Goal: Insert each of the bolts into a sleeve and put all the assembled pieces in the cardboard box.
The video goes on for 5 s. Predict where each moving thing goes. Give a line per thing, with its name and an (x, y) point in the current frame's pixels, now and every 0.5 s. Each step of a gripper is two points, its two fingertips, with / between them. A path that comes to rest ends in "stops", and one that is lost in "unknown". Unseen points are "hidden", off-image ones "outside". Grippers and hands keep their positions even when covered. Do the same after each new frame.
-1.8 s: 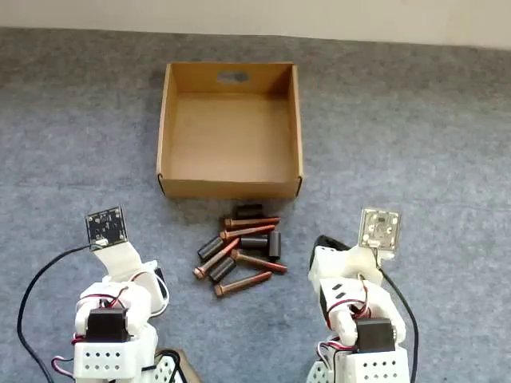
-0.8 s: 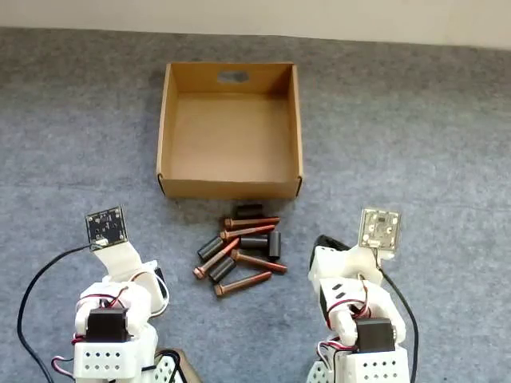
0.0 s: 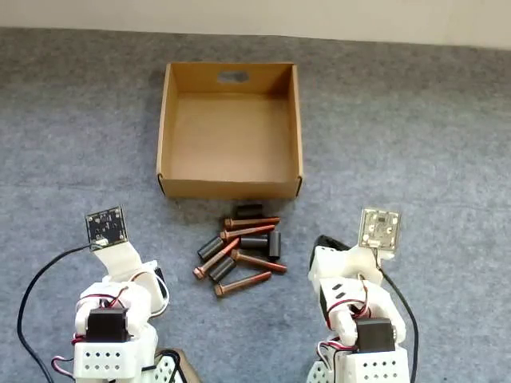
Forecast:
right gripper: (317, 239)/(323, 236) (317, 239)/(323, 236) (307, 237)/(312, 234) (316, 221)/(320, 218) (315, 221)/(323, 217) (297, 237)/(311, 230) (279, 254)/(299, 244) (271, 254)/(293, 244) (266, 249)/(288, 240) (260, 245)/(283, 237) (263, 245)/(283, 238)

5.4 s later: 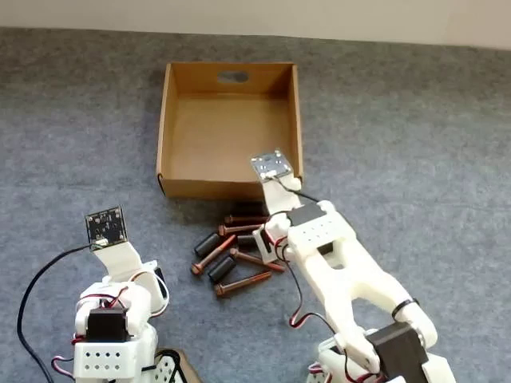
black sleeve: hidden (273, 245) hidden hidden hidden (307, 265) (315, 274) (315, 274) hidden hidden hidden
right gripper: (265, 245)/(283, 239) (303, 252)/(324, 247) (291, 251)/(309, 246) (279, 249)/(294, 244) (275, 252)/(288, 247) (301, 268)/(315, 263) (309, 277)/(323, 272) (308, 277)/(322, 272) (305, 275)/(319, 270) stops

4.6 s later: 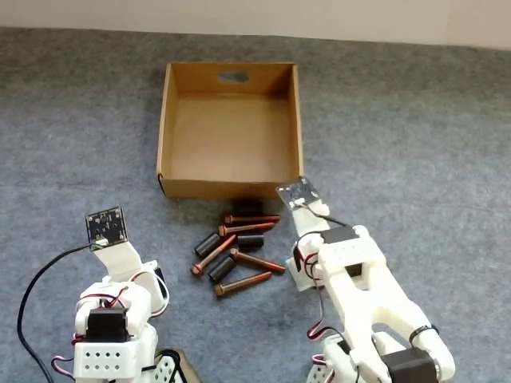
left gripper: (144, 267)/(152, 266) (144, 267)/(152, 266) (144, 267)/(152, 266) (144, 267)/(152, 266) (144, 266)/(152, 265) (141, 256)/(149, 255) (130, 219)/(140, 217) (131, 218)/(150, 217) (133, 217)/(160, 217) (156, 247)/(180, 251) (188, 257)/(208, 268)
right gripper: (302, 274)/(315, 269) (304, 272)/(318, 267) (306, 278)/(319, 274) (305, 281)/(319, 277) (302, 268)/(316, 264) (301, 257)/(314, 254) (303, 259)/(316, 257) stops

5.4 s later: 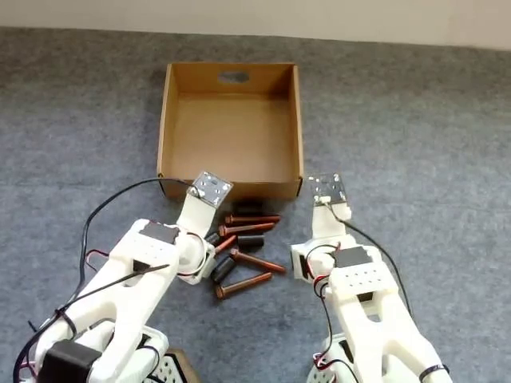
copper bolt: (213, 255) (203, 267) (189, 282) (176, 270) (176, 270) (177, 263) (180, 252) (182, 242) stops
black sleeve: (222, 269) (227, 281) (232, 297) stops
copper bolt: (243, 285) (247, 292) (252, 301) stops
left gripper: (194, 259)/(208, 270) (184, 267)/(192, 279) (169, 276)/(171, 290) (157, 262)/(162, 279) (148, 255)/(165, 263) (155, 260)/(176, 263) (158, 252)/(178, 249) (161, 244)/(180, 235) (164, 240)/(185, 227) (165, 237)/(190, 221) (166, 237)/(195, 219)

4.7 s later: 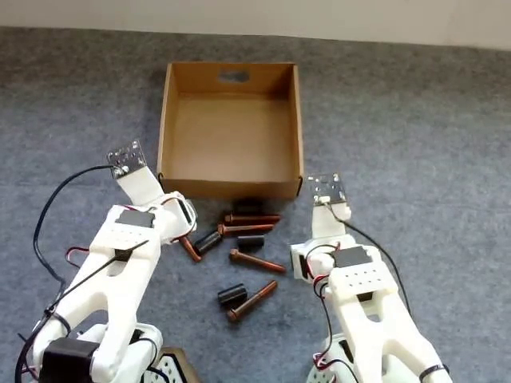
black sleeve: hidden hidden hidden hidden hidden hidden hidden hidden (307, 223) (308, 212) (309, 194)
copper bolt: (183, 240) (183, 240) (183, 240) (176, 241) (167, 248) (163, 255) (169, 257) (168, 242) (168, 205) (204, 169) (263, 144)
left gripper: (166, 236)/(192, 219) (166, 237)/(198, 219) (167, 237)/(192, 223) (166, 234)/(179, 227) (163, 238)/(174, 238) (164, 242)/(174, 247) (169, 243)/(180, 249) (168, 229)/(179, 234) (166, 193)/(178, 196) (200, 157)/(215, 159) (257, 134)/(276, 136)
right gripper: (303, 262)/(316, 260) (303, 262)/(316, 260) (303, 262)/(316, 260) (303, 262)/(316, 260) (303, 262)/(316, 260) (303, 262)/(316, 260) (303, 262)/(316, 260) (303, 262)/(316, 260) (299, 237)/(316, 235) (297, 209)/(317, 207) (298, 191)/(319, 189)

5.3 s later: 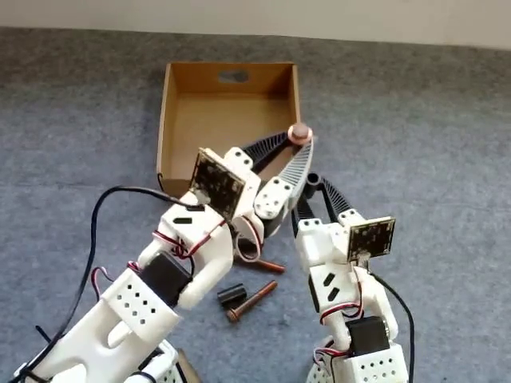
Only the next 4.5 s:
copper bolt: (296, 146) (311, 143) (320, 151) (323, 156) (321, 153) (318, 151) (320, 152) (322, 154) (318, 158) (309, 163)
left gripper: (291, 136)/(310, 139) (306, 132)/(324, 137) (315, 139)/(333, 144) (319, 144)/(338, 148) (318, 141)/(336, 146) (316, 139)/(333, 144) (317, 140)/(335, 145) (320, 141)/(338, 146) (316, 146)/(334, 150) (307, 152)/(324, 155)

